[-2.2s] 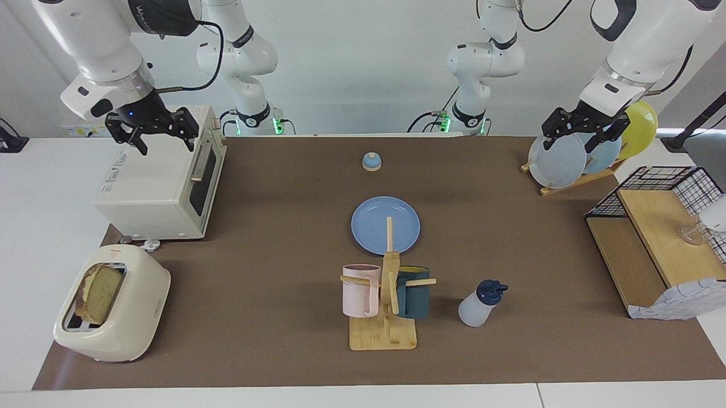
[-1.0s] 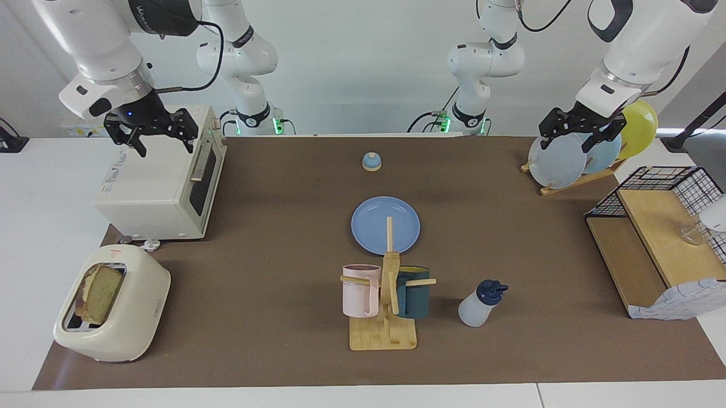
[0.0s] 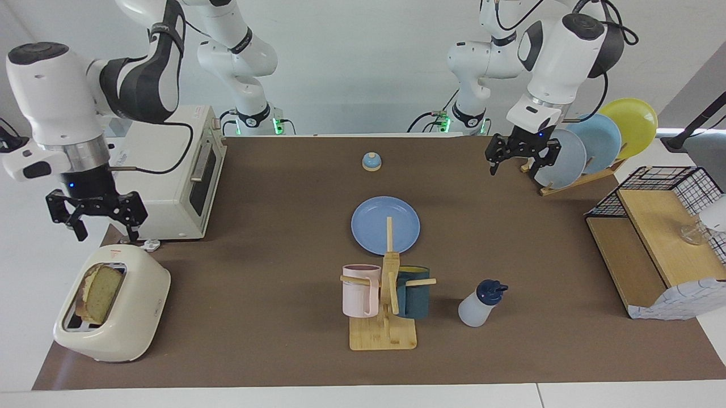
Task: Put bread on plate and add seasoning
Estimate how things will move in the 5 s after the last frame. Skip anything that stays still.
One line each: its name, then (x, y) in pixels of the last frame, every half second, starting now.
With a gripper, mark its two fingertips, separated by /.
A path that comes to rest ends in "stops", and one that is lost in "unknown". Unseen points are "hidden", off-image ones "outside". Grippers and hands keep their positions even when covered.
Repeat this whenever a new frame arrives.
slice of bread: (99, 295) (99, 295) (99, 295) (98, 282) (204, 228) (304, 192) (362, 193) (386, 203) (385, 212) stops
robot's left gripper: (494, 174)/(530, 176) (473, 204)/(507, 207) (461, 239)/(494, 243) (456, 261)/(487, 264) (460, 278)/(493, 278) (454, 282)/(487, 282) (455, 290)/(489, 290) (460, 298)/(495, 297) (461, 304)/(495, 303) stops
robot's right gripper: (85, 240)/(133, 241) (69, 272)/(118, 272) (82, 283)/(106, 282) (80, 270)/(86, 269) (196, 188)/(200, 187) (307, 176)/(310, 176) (365, 174)/(368, 173) (381, 195)/(384, 194) (382, 198)/(385, 197) (382, 198)/(384, 198) (371, 204)/(377, 203)

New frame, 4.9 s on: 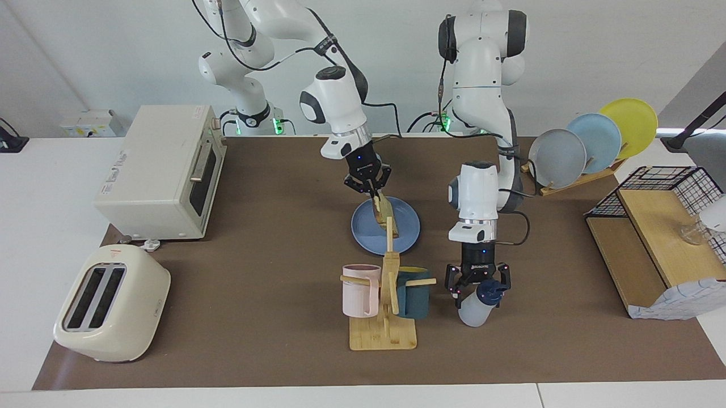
slice of bread: (385, 215) (376, 220) stops
seasoning bottle with blue cap: (480, 304) (480, 304) (484, 306) (491, 290) (497, 259) (494, 205) (470, 169) (456, 160) (455, 156) (448, 153) (447, 152)
robot's left gripper: (461, 308)/(496, 307) (465, 310)/(493, 309) (474, 313)/(493, 312) (492, 312)/(509, 311) (490, 275)/(509, 279) (486, 205)/(502, 215) (469, 163)/(478, 176) (450, 159)/(456, 172) (452, 155)/(458, 167) (445, 153)/(451, 165) (444, 152)/(450, 164)
robot's right gripper: (377, 201)/(380, 201) (359, 205)/(383, 199) (331, 193)/(367, 189) (251, 167)/(292, 166) (183, 145)/(226, 144) (165, 159)/(208, 158) (156, 152)/(199, 151) (159, 151)/(201, 150) (230, 146)/(268, 134) (340, 119)/(376, 101) (397, 119)/(416, 109)

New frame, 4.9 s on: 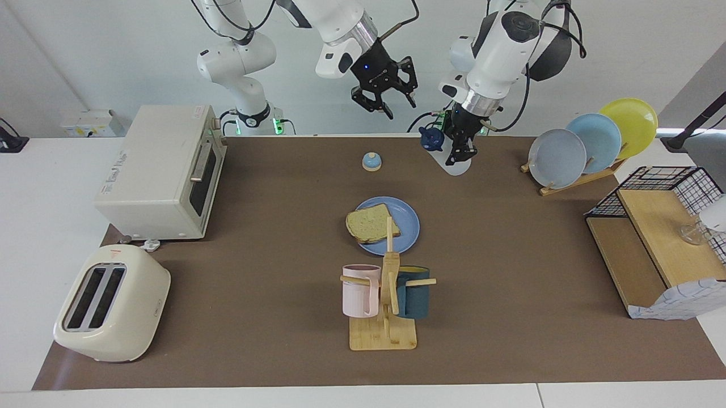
seasoning bottle with blue cap: (447, 152) (447, 152) (447, 152) (447, 152) (447, 152) (447, 152) (447, 153) (449, 154) (456, 163) (435, 178) (420, 183)
robot's left gripper: (444, 152)/(450, 164) (444, 152)/(449, 164) (443, 152)/(449, 164) (443, 152)/(449, 164) (443, 152)/(449, 164) (443, 153)/(449, 165) (442, 153)/(448, 165) (444, 153)/(450, 165) (460, 164)/(465, 174) (443, 180)/(447, 190) (428, 184)/(429, 193)
robot's right gripper: (391, 117)/(414, 105) (409, 126)/(424, 119) (417, 130)/(430, 123) (416, 131)/(427, 126) (418, 131)/(425, 127) (420, 130)/(422, 128) (417, 135)/(419, 134) (367, 163)/(396, 153) (221, 179)/(261, 174) (175, 148)/(217, 146) (164, 151)/(205, 151)

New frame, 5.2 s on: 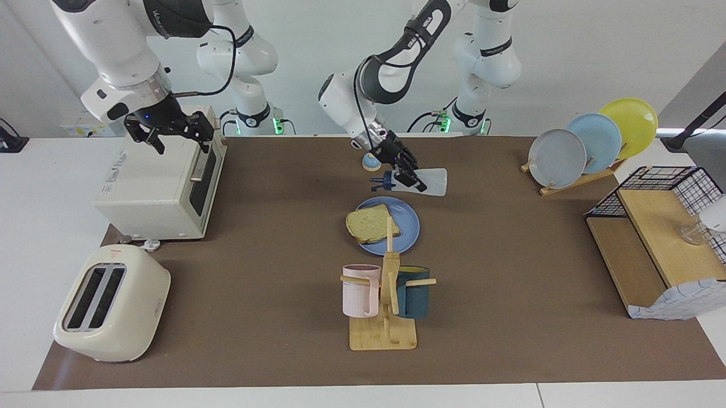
seasoning bottle with blue cap: (415, 181) (416, 183) (423, 188) (431, 195) (439, 200) (443, 202) (433, 198) (433, 200) (445, 210) (422, 199) (440, 207)
robot's left gripper: (424, 181)/(424, 190) (429, 177)/(430, 186) (434, 185)/(435, 194) (441, 191)/(441, 200) (443, 195)/(443, 204) (459, 201)/(460, 210) (422, 186)/(420, 194) (447, 201)/(446, 210) (456, 210)/(456, 219) (423, 193)/(421, 201) (451, 210)/(452, 219)

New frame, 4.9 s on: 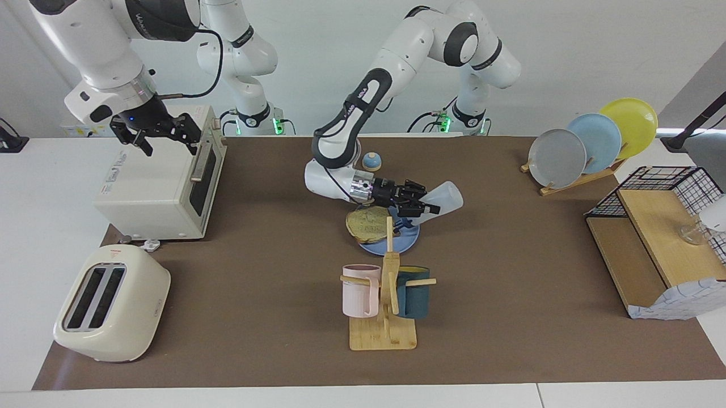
seasoning bottle with blue cap: (433, 204) (458, 214) (458, 203) (477, 199) (495, 202) (498, 218) (495, 235) (497, 253) (497, 269) (492, 284) (491, 291)
robot's left gripper: (439, 201)/(439, 210) (466, 211)/(470, 220) (464, 202)/(470, 209) (484, 193)/(496, 199) (494, 203)/(511, 208) (488, 227)/(507, 229) (483, 246)/(501, 246) (487, 261)/(504, 262) (484, 280)/(501, 281) (482, 295)/(498, 296) (483, 298)/(499, 300)

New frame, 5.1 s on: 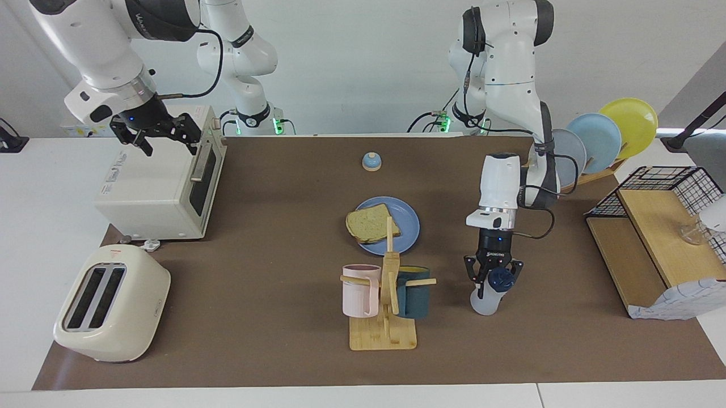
robot's left gripper: (483, 298)/(499, 300) (482, 298)/(502, 299) (477, 294)/(512, 296) (479, 290)/(514, 292) (482, 265)/(516, 268) (469, 246)/(503, 250) (458, 214)/(493, 217) (474, 191)/(513, 189) (518, 165)/(561, 165) (550, 160)/(591, 159) (553, 154)/(592, 154)

